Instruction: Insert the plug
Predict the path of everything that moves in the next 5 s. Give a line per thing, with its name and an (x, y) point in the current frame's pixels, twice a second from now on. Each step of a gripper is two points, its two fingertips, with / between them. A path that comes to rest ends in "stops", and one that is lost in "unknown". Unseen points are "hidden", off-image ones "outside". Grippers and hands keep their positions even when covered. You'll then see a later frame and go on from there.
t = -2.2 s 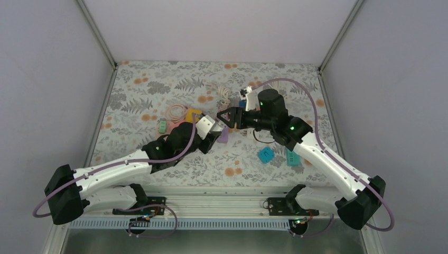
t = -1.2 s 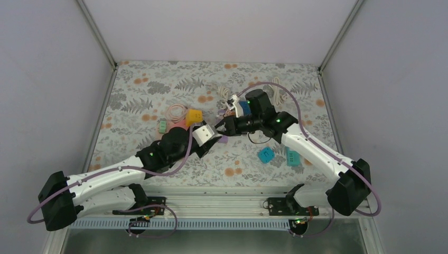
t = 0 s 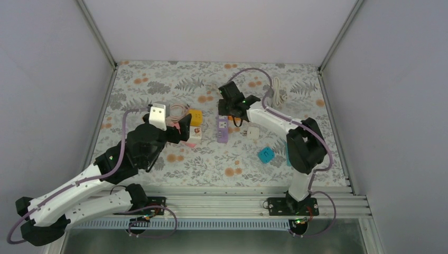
robot's left gripper: (165, 110)/(190, 115) (168, 112)/(193, 118) (170, 113)/(195, 118) (171, 113)/(196, 119) (172, 113)/(197, 119) (172, 113)/(197, 119) (173, 114)/(198, 120) (173, 114)/(197, 120) (173, 114)/(198, 120) (173, 114)/(198, 120) (177, 114)/(201, 120)
robot's right gripper: (224, 106)/(228, 106) (225, 111)/(228, 111) (225, 110)/(228, 110) (223, 111)/(227, 112) (221, 110)/(224, 110) (219, 108)/(222, 108) (217, 110)/(221, 110) (216, 115)/(223, 115) (213, 107)/(229, 107) (248, 112)/(261, 116) (263, 138)/(280, 148)

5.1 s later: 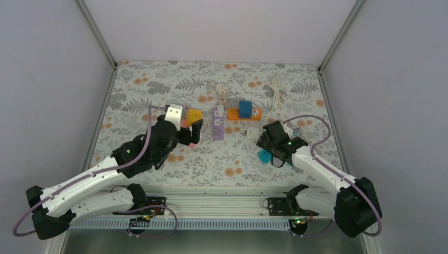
cyan square plug adapter: (265, 155) (265, 155) (265, 155) (263, 154) (254, 147) (245, 135) (235, 124) (235, 120) (235, 116) (234, 111) (231, 100)
robot's left gripper: (177, 114)/(202, 120) (179, 114)/(203, 120) (180, 115)/(203, 121) (187, 120)/(210, 127) (209, 137)/(227, 144) (226, 131)/(237, 135) (230, 130)/(237, 132) (234, 127)/(236, 128) (228, 120)/(231, 121) (229, 120)/(230, 120) (213, 110)/(219, 115)
robot's right gripper: (262, 139)/(279, 149) (260, 146)/(275, 158) (261, 148)/(273, 157) (262, 147)/(270, 154) (250, 137)/(258, 144) (233, 122)/(239, 124) (231, 121)/(236, 123) (230, 119)/(236, 123) (234, 114)/(237, 115) (235, 112)/(236, 112) (233, 97)/(233, 98)

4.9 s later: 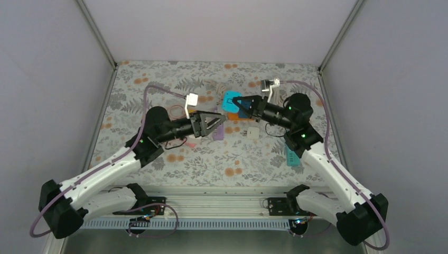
cyan square plug adapter: (232, 102) (228, 99) (222, 103) (217, 107) (220, 109) (218, 117) (220, 125) (221, 126) (219, 114) (218, 109) (217, 109)
robot's left gripper: (221, 115)/(225, 117) (199, 101)/(217, 110) (207, 102)/(221, 111) (206, 103)/(212, 107) (200, 104)/(208, 108) (194, 102)/(209, 107) (214, 117)/(216, 121) (215, 120)/(216, 122) (213, 109)/(214, 111) (212, 104)/(212, 106) (211, 105)/(211, 106)
robot's right gripper: (233, 99)/(233, 100) (231, 96)/(231, 97) (220, 100)/(221, 102) (220, 104)/(220, 106) (222, 106)/(222, 107) (219, 115)/(219, 115) (221, 124)/(221, 123) (221, 127)/(220, 121) (221, 121)/(221, 115) (222, 111)/(222, 108) (220, 109)/(219, 104)

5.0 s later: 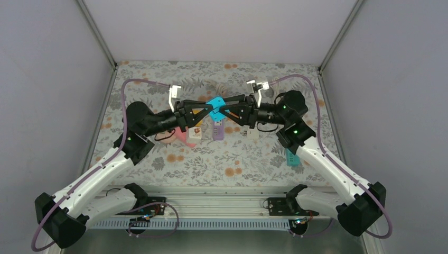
cyan square plug adapter: (217, 109) (218, 109) (220, 109) (218, 106) (213, 105) (207, 107) (202, 109) hidden hidden hidden (201, 109)
robot's left gripper: (211, 105)/(211, 106) (211, 106)/(212, 107) (213, 106)/(214, 108) (210, 103)/(214, 111) (176, 101)/(188, 100) (174, 114)/(187, 112) (181, 119)/(189, 116) stops
robot's right gripper: (220, 109)/(219, 104) (214, 113)/(213, 108) (211, 115)/(211, 112) (210, 112)/(210, 111) (209, 103)/(210, 103) (207, 111)/(208, 111) (198, 112)/(200, 112) (197, 114)/(199, 114) (196, 113)/(198, 113) (199, 112)/(200, 113) (196, 110)/(197, 111)

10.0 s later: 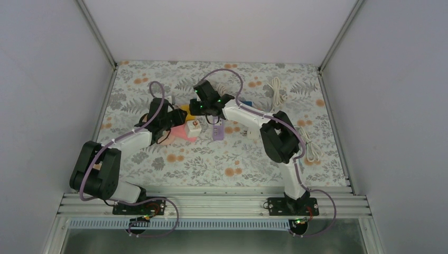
yellow cube socket: (188, 113) (188, 114) (188, 115) (191, 122) (194, 128) stops
pink triangular power strip: (181, 131) (181, 131) (180, 131) (183, 138) (185, 144) stops
white cube adapter with picture: (194, 127) (194, 128) (193, 128) (196, 136) (199, 144) stops
round pink socket with green plug: (164, 135) (163, 135) (163, 135) (166, 142) (168, 149) stops
robot's left gripper: (182, 114)/(186, 113) (177, 101)/(185, 99) (182, 106)/(186, 105) (187, 116)/(191, 116) (188, 119)/(192, 118) (188, 119)/(192, 118) (184, 117)/(193, 116) (183, 109)/(193, 109) (181, 122)/(190, 120) (184, 126)/(190, 124) (185, 128)/(191, 126)
robot's right gripper: (191, 109)/(192, 109) (191, 109)/(193, 109) (191, 110)/(193, 110) (196, 120)/(198, 120) (196, 124)/(200, 123) (196, 123)/(202, 122) (201, 119)/(203, 119) (203, 104)/(204, 104) (203, 116)/(205, 116) (200, 121)/(201, 121) (200, 117)/(201, 116)

